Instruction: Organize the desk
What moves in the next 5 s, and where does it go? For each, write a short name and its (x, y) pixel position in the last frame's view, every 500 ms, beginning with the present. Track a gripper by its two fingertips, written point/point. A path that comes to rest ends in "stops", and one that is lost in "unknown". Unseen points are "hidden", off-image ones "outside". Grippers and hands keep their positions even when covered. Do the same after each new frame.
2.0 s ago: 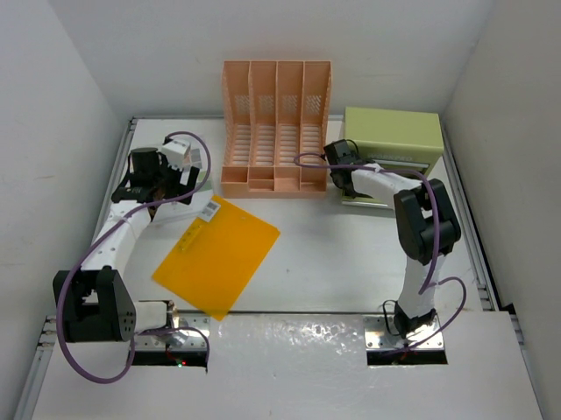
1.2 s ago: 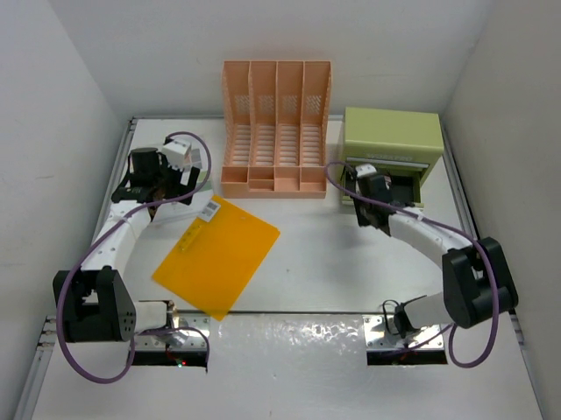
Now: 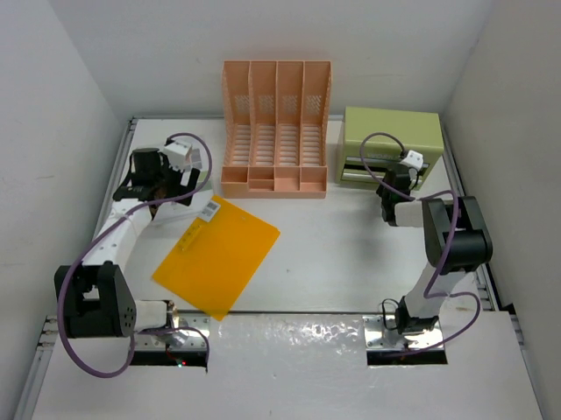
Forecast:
robot's left gripper: (160, 180)/(191, 192) (159, 181)/(190, 192) (171, 188)/(198, 202) (185, 216)/(204, 230) (176, 230)/(197, 244) (175, 234)/(196, 247) (178, 235)/(197, 248) (190, 238)/(191, 238) (191, 235)/(193, 236) (190, 209)/(202, 218) (188, 209)/(203, 220)
robot's right gripper: (389, 184)/(389, 184) (388, 179)/(389, 179) (379, 174)/(388, 178) (308, 197)/(324, 192) (246, 229)/(257, 217) (232, 218)/(246, 208) (228, 218)/(234, 212) (237, 216)/(239, 214) (235, 211)/(235, 210) (227, 210)/(227, 209) (226, 210)/(227, 209)

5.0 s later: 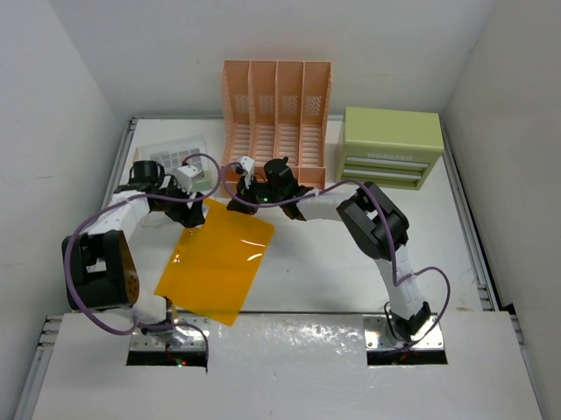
orange plastic folder: (215, 261) (216, 260) (216, 260) (212, 252) (203, 214) (197, 149) (201, 94) (204, 77) (218, 72) (231, 89) (232, 93)
robot's left gripper: (190, 209)/(204, 221) (198, 221)/(210, 230) (209, 228)/(210, 229) (205, 220)/(205, 220) (194, 177)/(196, 178) (174, 119)/(176, 120) (178, 75)/(180, 75) (184, 61)/(186, 61) (200, 57)/(202, 58) (221, 82)/(223, 82) (224, 90)/(226, 90)
robot's right gripper: (226, 210)/(227, 209) (227, 210)/(227, 209) (230, 213)/(230, 212) (229, 227)/(238, 202) (271, 200)/(290, 181) (282, 192)/(305, 176) (286, 191)/(310, 175) (287, 183)/(313, 170) (290, 184)/(317, 171) (298, 191)/(326, 179) (302, 194)/(330, 182)

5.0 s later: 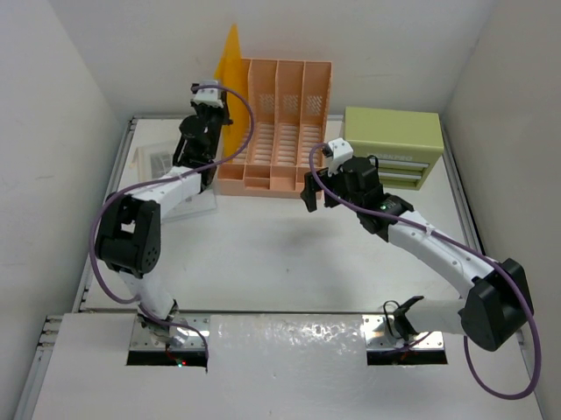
orange plastic folder: (232, 93) (234, 97) (240, 107) (242, 110) (242, 110) (247, 109) stops
clear document pouch: (176, 181) (176, 181) (176, 181) (176, 181) (176, 181) (176, 181) (178, 180) (185, 184) (188, 189) (187, 194) (189, 196)
robot's left gripper: (224, 90)/(226, 90) (228, 92)/(230, 93) (220, 97)/(249, 102) (189, 89)/(224, 94) (126, 162)/(154, 155) (133, 197)/(158, 188) (145, 186)/(157, 183) (155, 188)/(156, 187) (151, 181)/(151, 181) (155, 187)/(155, 187) (157, 192)/(158, 192)
robot's right gripper: (302, 194)/(330, 182) (302, 195)/(330, 183) (302, 199)/(330, 187) (289, 188)/(301, 182) (292, 178)/(295, 177) (299, 174)/(301, 174) (299, 179)/(303, 178) (297, 178)/(304, 176) (271, 186)/(284, 176) (209, 259)/(208, 232) (192, 227)/(195, 208)

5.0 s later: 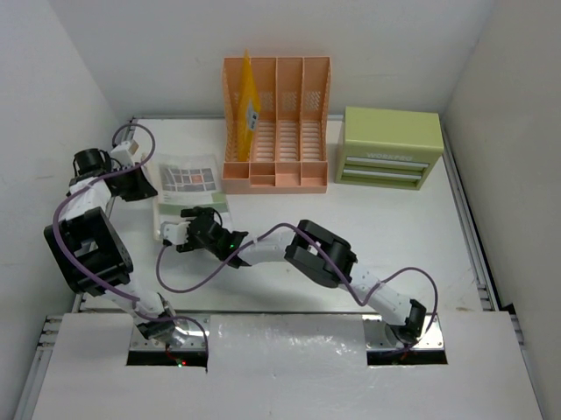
clear document pouch: (189, 196) (185, 202) (196, 200) (194, 210) (196, 205) (198, 203) (197, 204) (197, 208) (236, 172) (290, 130) (279, 93)
robot's left gripper: (157, 192)/(158, 192) (144, 187)/(151, 188) (134, 165)/(143, 182) (173, 184)/(177, 203) (175, 185)/(178, 204) (180, 182)/(187, 217) (195, 193)/(198, 220) (201, 208)/(201, 209) (230, 177)/(230, 177) (282, 129)/(283, 130) (277, 92)/(278, 92)
robot's right gripper: (193, 228)/(196, 207) (206, 224)/(206, 223) (212, 206)/(212, 205) (212, 219)/(212, 218) (220, 213)/(220, 212) (225, 206)/(225, 205) (224, 205)/(224, 205) (227, 221)/(233, 189) (284, 174)/(313, 146) (343, 178)/(382, 165) (345, 181)/(383, 169)

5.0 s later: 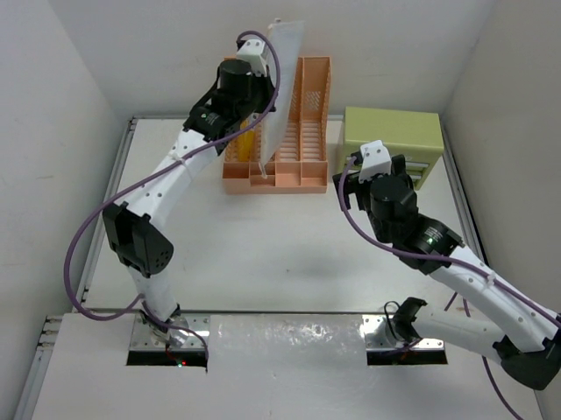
clear document pouch: (279, 93) (267, 81) (268, 78) (267, 82) (268, 86) (266, 97) (268, 113) (272, 113) (277, 113) (279, 112) (280, 109)
robot's left gripper: (277, 92)/(278, 92) (264, 78)/(266, 78) (267, 80)/(268, 80) (265, 82)/(267, 82) (268, 83)/(269, 83) (262, 82)/(269, 83) (265, 82)/(268, 83) (258, 75)/(282, 81) (269, 68)/(295, 77) (278, 92)/(308, 107) (289, 105)/(293, 106)
robot's right gripper: (345, 181)/(383, 169) (346, 182)/(384, 170) (347, 184)/(385, 172) (345, 186)/(382, 173) (344, 187)/(382, 173) (345, 187)/(383, 173) (345, 187)/(383, 173) (344, 188)/(382, 173) (343, 190)/(380, 175) (339, 192)/(376, 176) (338, 193)/(374, 177)

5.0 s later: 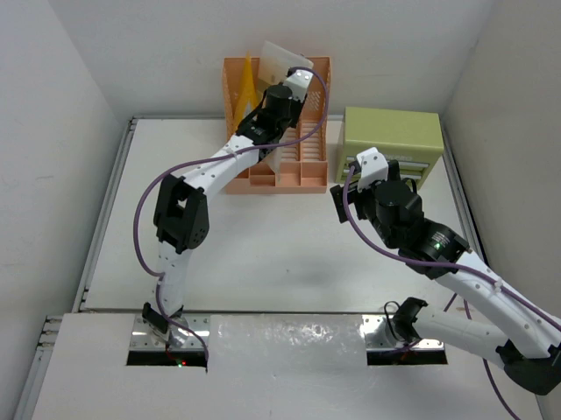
clear document pouch: (280, 109) (274, 105) (275, 95) (273, 84) (274, 84) (277, 86) (273, 84) (268, 81) stops
robot's left gripper: (288, 104)/(295, 107) (279, 99)/(280, 100) (270, 100)/(271, 100) (267, 74)/(269, 74) (271, 77)/(273, 78) (275, 79)/(277, 79) (270, 81)/(271, 81) (259, 73)/(260, 73) (262, 75)/(263, 75) (261, 77)/(262, 78) (263, 79)/(265, 80)
robot's right gripper: (338, 193)/(374, 176) (337, 195)/(373, 178) (333, 196)/(368, 178) (333, 195)/(368, 178) (335, 195)/(370, 178) (336, 196)/(371, 179) (336, 198)/(371, 180) (336, 198)/(371, 180) (294, 201)/(319, 180) (282, 197)/(306, 174) (285, 194)/(310, 170)

